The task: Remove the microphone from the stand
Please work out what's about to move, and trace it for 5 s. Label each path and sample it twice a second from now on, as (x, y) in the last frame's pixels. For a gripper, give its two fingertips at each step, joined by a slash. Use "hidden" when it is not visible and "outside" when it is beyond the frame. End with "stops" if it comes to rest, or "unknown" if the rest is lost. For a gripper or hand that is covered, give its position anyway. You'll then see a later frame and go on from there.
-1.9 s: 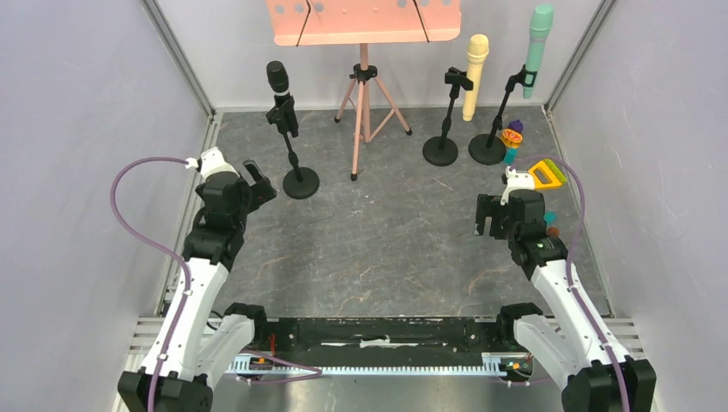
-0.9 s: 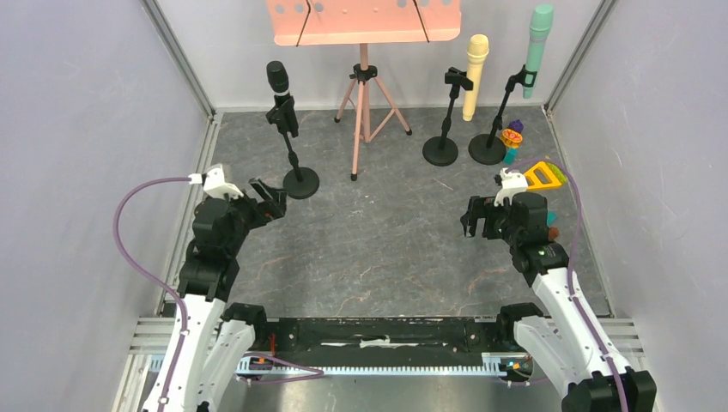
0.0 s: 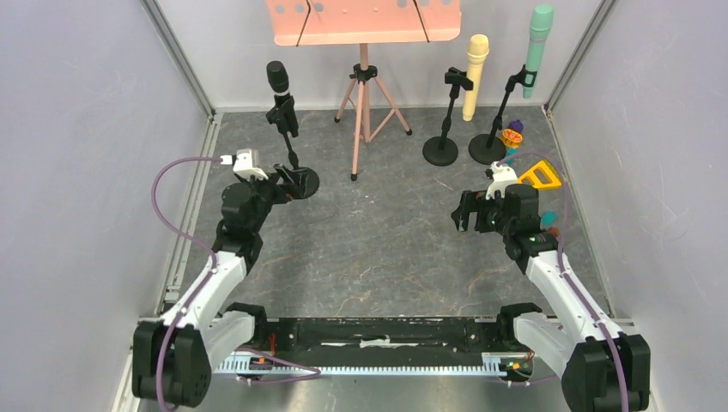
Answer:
black microphone: (283, 97) (283, 97) (283, 97) (286, 99) (291, 102) (292, 102) (309, 109) (333, 119) (369, 148) (385, 164) (385, 164)
black round-base microphone stand: (295, 160) (295, 160) (295, 160) (299, 162) (307, 165) (309, 165) (324, 175) (344, 190) (366, 213) (377, 225) (377, 225)
robot's left gripper: (279, 173)/(305, 170) (283, 156)/(306, 153) (287, 151)/(309, 149) (293, 150)/(303, 150) (305, 154)/(308, 155) (303, 156)/(315, 158) (310, 151)/(313, 151) (346, 174)/(348, 176) (382, 208)/(384, 212) (372, 202)/(383, 219) (374, 193)/(389, 206)
robot's right gripper: (453, 214)/(482, 211) (454, 212)/(483, 208) (457, 211)/(485, 208) (460, 211)/(489, 209) (458, 213)/(487, 210) (457, 213)/(485, 211) (456, 214)/(484, 212) (439, 224)/(461, 218) (421, 238)/(436, 224) (417, 241)/(432, 225) (422, 230)/(439, 216)

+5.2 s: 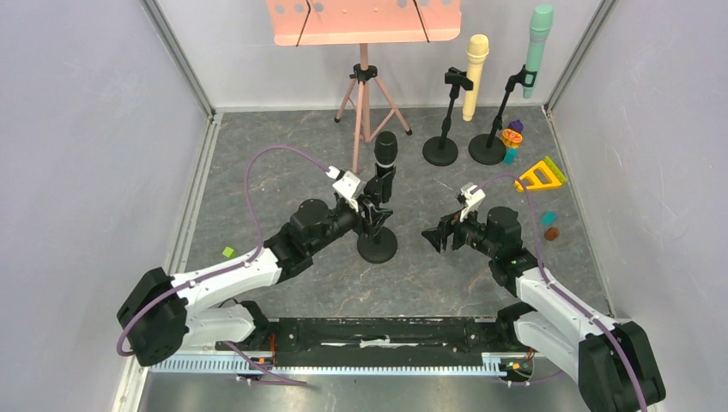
black microphone: (386, 164) (396, 171) (406, 177) (409, 180) (410, 181) (410, 183) (413, 181) (422, 179) (421, 182) (417, 180) (412, 179)
black round-base microphone stand: (377, 225) (382, 229) (388, 233) stops
robot's left gripper: (378, 199)/(392, 209) (385, 198)/(389, 201) (400, 210)/(401, 213) (405, 219)/(407, 222) (406, 219)/(407, 222) (403, 216)/(405, 219) (404, 216)/(405, 219) (404, 211)/(411, 223) (414, 207)/(417, 213) (409, 210)/(412, 216) (406, 209)/(409, 216)
robot's right gripper: (422, 232)/(440, 219) (422, 232)/(440, 220) (406, 241)/(417, 225) (394, 244)/(400, 224) (386, 245)/(389, 227) (385, 240)/(387, 232) (389, 239)/(394, 232) (391, 235)/(396, 229) (389, 239)/(393, 232) (387, 244)/(395, 232) (383, 243)/(389, 232)

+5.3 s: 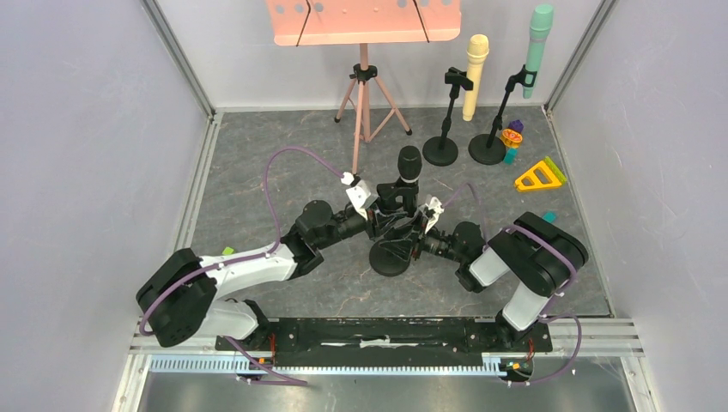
robot's right gripper: (380, 242)/(384, 234) (382, 242)/(386, 232) (381, 238)/(385, 231) (384, 236)/(389, 228) (386, 233)/(392, 227) (385, 243)/(405, 216) (379, 246)/(390, 221) (377, 242)/(383, 230) (380, 240)/(383, 232) (381, 232)/(386, 226) (377, 235)/(385, 225)

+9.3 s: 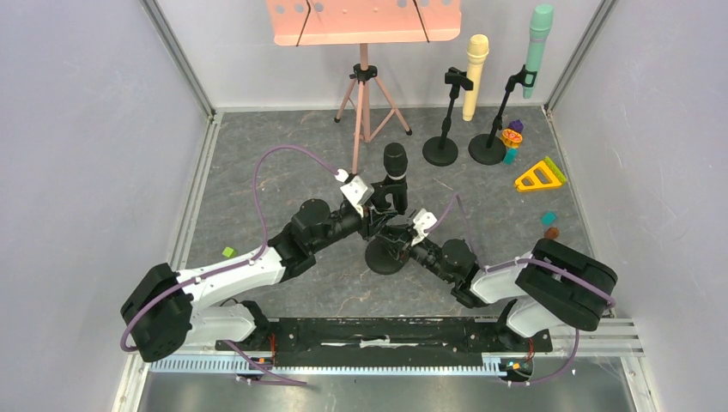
robot's right gripper: (378, 231)/(383, 225) (377, 228)/(382, 223) (374, 235)/(381, 225) (371, 233)/(374, 227) (372, 231)/(377, 225) (374, 227)/(380, 221) (376, 235)/(384, 225) (374, 235)/(378, 229) (380, 233)/(387, 226) (392, 236)/(406, 224) (398, 229)/(418, 216)

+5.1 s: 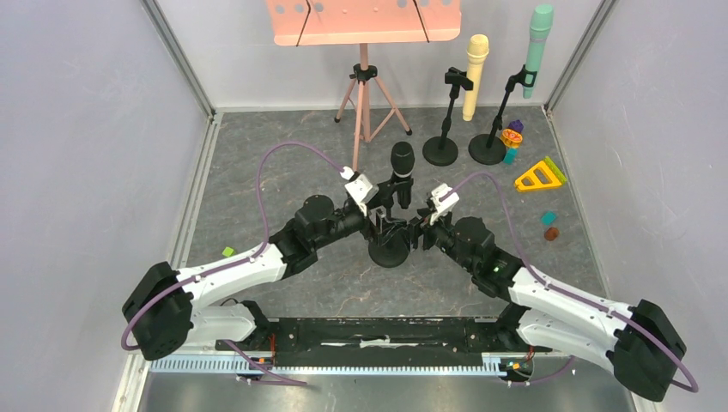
black microphone: (403, 172) (406, 172) (407, 172) (407, 172) (407, 172) (407, 172) (406, 173) (403, 176) (402, 182) (404, 188) (403, 191)
robot's left gripper: (390, 200)/(406, 221) (385, 195)/(404, 217) (374, 198)/(395, 224) (350, 170)/(377, 195) (333, 150)/(363, 161) (354, 161)/(377, 173) (367, 172)/(385, 182) (367, 181)/(385, 193) (367, 181)/(385, 192) (369, 192)/(386, 202) (370, 197)/(387, 206)
robot's right gripper: (396, 224)/(417, 210) (402, 217)/(425, 202) (398, 189)/(424, 171) (394, 168)/(424, 149) (391, 158)/(421, 140) (387, 165)/(416, 147) (388, 172)/(414, 154) (384, 181)/(409, 163) (383, 181)/(407, 165) (385, 192)/(409, 178) (385, 197)/(410, 183)

